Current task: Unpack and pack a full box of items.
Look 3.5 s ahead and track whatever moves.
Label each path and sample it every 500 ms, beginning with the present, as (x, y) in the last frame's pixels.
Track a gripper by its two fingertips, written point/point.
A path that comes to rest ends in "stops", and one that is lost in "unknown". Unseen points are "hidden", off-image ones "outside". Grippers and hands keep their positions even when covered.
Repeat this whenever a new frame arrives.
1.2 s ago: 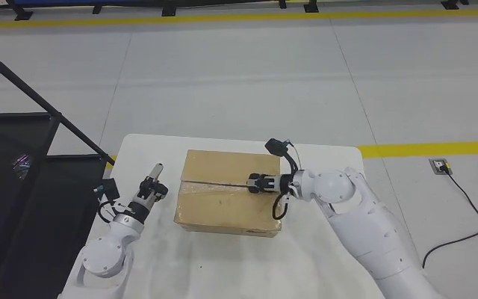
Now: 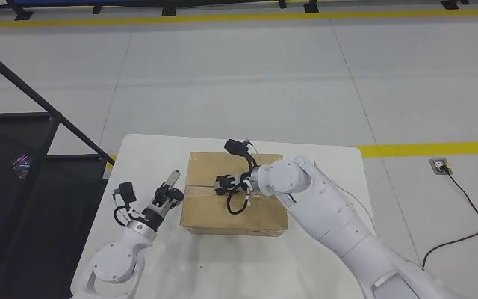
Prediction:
robot's left gripper: (178, 192)/(177, 171) (171, 191)/(170, 169) (167, 189)/(165, 167) (169, 189)/(166, 166) (169, 188)/(166, 166) (168, 187)/(165, 164) (156, 182)/(147, 160) (153, 183)/(142, 162)
robot's right gripper: (214, 186)/(214, 186) (199, 191)/(199, 191) (215, 190)/(215, 190) (237, 187)/(237, 187) (260, 183)/(260, 183) (272, 183)/(272, 183) (295, 171)/(295, 172) (294, 168)/(308, 178)

